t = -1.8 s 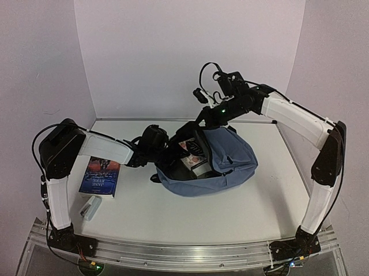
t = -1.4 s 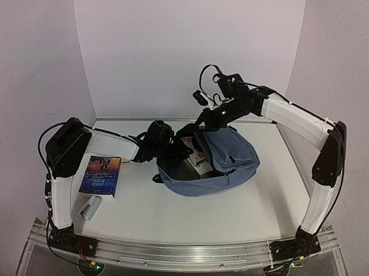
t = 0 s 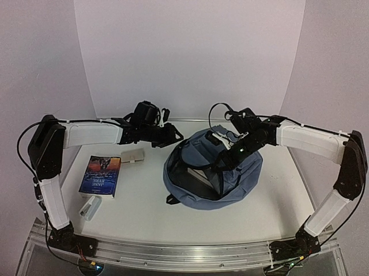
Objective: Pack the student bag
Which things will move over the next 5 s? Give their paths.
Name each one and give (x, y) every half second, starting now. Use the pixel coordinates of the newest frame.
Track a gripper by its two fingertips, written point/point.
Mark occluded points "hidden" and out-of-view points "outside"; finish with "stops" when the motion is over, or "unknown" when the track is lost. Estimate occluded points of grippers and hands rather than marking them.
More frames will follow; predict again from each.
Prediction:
robot's left gripper: (177, 140)/(182, 138) (179, 146)/(184, 144) (180, 147)/(185, 146) (184, 149)/(188, 148) (187, 144)/(187, 144) (186, 139)/(186, 139) (186, 136)/(186, 136) (167, 139)/(180, 136) (166, 141)/(180, 141) (179, 138)/(192, 144) (185, 146)/(197, 155)
robot's right gripper: (213, 170)/(213, 170) (211, 178)/(211, 178) (209, 179)/(209, 179) (209, 179)/(209, 179) (208, 181)/(208, 181) (207, 183)/(207, 183) (206, 185)/(206, 185) (219, 144)/(219, 144) (229, 155)/(229, 155) (230, 146)/(230, 146) (231, 145)/(231, 145)

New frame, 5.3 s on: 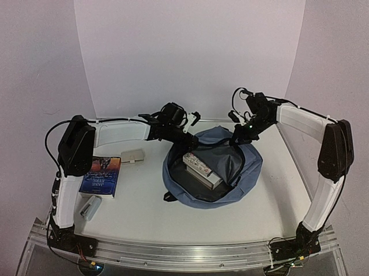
Jane Eyre paperback: (100, 177) (100, 177) (100, 177) (100, 177) (100, 177) (100, 177) (102, 176) (108, 172) (113, 170) (118, 169) (121, 168)
beige wallet: (133, 156) (133, 156) (133, 156) (133, 156) (133, 156) (133, 156) (133, 156) (137, 155) (140, 154) (144, 153) (147, 152)
robot's left gripper: (184, 136)/(197, 145) (179, 126)/(191, 129) (174, 136)/(188, 137) (129, 135)/(148, 129) (89, 172)/(109, 163) (80, 184)/(99, 174) (85, 180)/(98, 170) (94, 168)/(94, 168) (96, 164)/(97, 163) (102, 164)/(104, 161) (106, 167)/(109, 162)
robot's right gripper: (231, 144)/(231, 144) (232, 144)/(238, 143) (230, 151)/(244, 147) (229, 126)/(245, 125) (225, 133)/(240, 135) (225, 133)/(238, 135) (225, 133)/(237, 136) (224, 133)/(237, 136) stops

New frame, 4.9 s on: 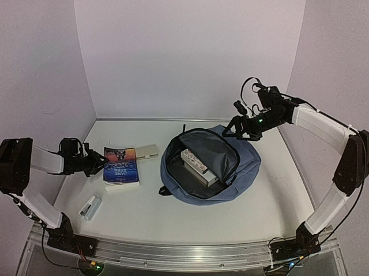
Jane Eyre paperback: (121, 168) (122, 167) (121, 159) (119, 150) (127, 146) (143, 146) (159, 146) (167, 147) (166, 148) (167, 147) (175, 136)
robot's left gripper: (105, 163)/(108, 159) (109, 162)/(110, 161) (113, 164)/(113, 162) (104, 139)/(104, 139) (141, 116)/(141, 116) (182, 122)/(182, 122) (166, 132)/(166, 132) (162, 133)/(162, 133) (160, 136)/(160, 136) (160, 137)/(160, 136) (152, 137)/(156, 122)
robot's right gripper: (223, 135)/(236, 138) (223, 135)/(236, 139) (222, 136)/(235, 140) (221, 135)/(232, 140) (218, 132)/(229, 140) (221, 139)/(231, 146) (206, 147)/(216, 152) (185, 157)/(197, 161) (178, 159)/(189, 162) (177, 160)/(182, 163) (180, 156)/(183, 157)

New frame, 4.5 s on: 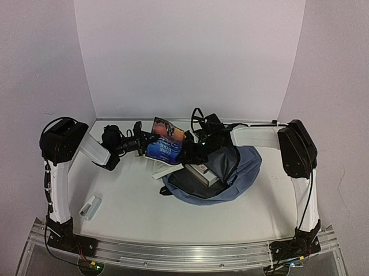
Jane Eyre paperback: (166, 147) (174, 137) (182, 126) (182, 123) (182, 122) (181, 120) (183, 115) (187, 116) (191, 116) (189, 120) (189, 129)
robot's left gripper: (160, 137)/(160, 136) (152, 137)/(156, 122) (154, 141)/(160, 126) (178, 144)/(180, 129) (182, 139)/(180, 123) (184, 140)/(182, 124) (178, 135)/(175, 120) (176, 137)/(174, 124) (173, 130)/(172, 123) (173, 125)/(173, 122) (167, 122)/(171, 121)
robot's right gripper: (177, 160)/(182, 163) (180, 156)/(183, 157) (193, 126)/(195, 129) (189, 120)/(191, 124) (189, 124)/(191, 127) (188, 123)/(189, 127) (190, 118)/(192, 122) (189, 125)/(191, 128) (188, 131)/(190, 134) (187, 132)/(189, 135) (217, 108)/(223, 120)

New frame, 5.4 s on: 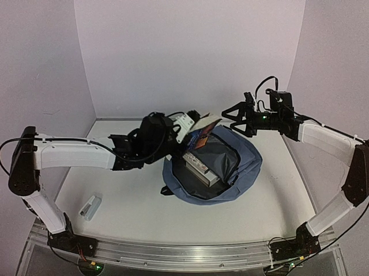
Jane Eyre paperback: (196, 133) (205, 155) (206, 162) (197, 147) (186, 126) (198, 141) (203, 142) (204, 138) (204, 135) (205, 130) (204, 123)
robot's left gripper: (185, 132)/(189, 136) (203, 169)/(204, 175) (204, 181)/(205, 186) (201, 145)/(204, 151) (166, 116)/(172, 119) (178, 131)/(181, 133) (180, 128)/(183, 129) (176, 125)/(180, 124) (158, 123)/(170, 114) (167, 137)/(178, 126) (162, 150)/(171, 136)
robot's right gripper: (223, 114)/(231, 126) (229, 121)/(237, 132) (230, 123)/(239, 133) (240, 108)/(249, 116) (250, 106)/(255, 113) (238, 120)/(237, 122) (229, 140)/(226, 141) (228, 137)/(227, 138) (227, 135)/(227, 136) (226, 134)/(227, 135) (225, 123)/(225, 124)

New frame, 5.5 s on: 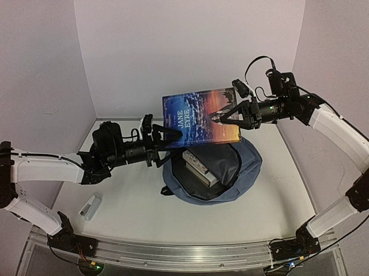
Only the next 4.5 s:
blue backpack: (211, 166) (211, 166) (211, 166) (211, 166) (211, 166) (211, 166) (212, 165) (215, 162) (218, 159) (220, 157)
Jane Eyre paperback: (201, 118) (201, 124) (201, 131) (197, 139) (169, 152) (162, 160) (162, 163) (172, 159) (181, 156) (189, 152)
pink patterned book: (198, 160) (198, 160) (198, 160) (198, 160) (198, 160) (198, 160) (199, 160) (206, 157) (213, 154) (219, 151)
gray book: (203, 172) (203, 172) (203, 172) (203, 172) (203, 172) (203, 172) (204, 171) (210, 168) (217, 164) (222, 161)
robot's left gripper: (177, 149)/(181, 133) (183, 147)/(182, 134) (182, 142)/(182, 135) (183, 141)/(183, 138) (155, 154)/(157, 150) (150, 160)/(152, 157) (149, 164)/(151, 161) (158, 165)/(160, 161) (176, 167)/(177, 163) (176, 147)/(177, 143)
robot's right gripper: (222, 120)/(223, 121) (221, 132)/(222, 134) (223, 137)/(223, 139) (221, 136)/(221, 141) (215, 127)/(228, 125) (215, 147)/(228, 142) (222, 142)/(223, 142) (220, 120)/(220, 120) (216, 121)/(216, 121) (217, 120)/(217, 120)

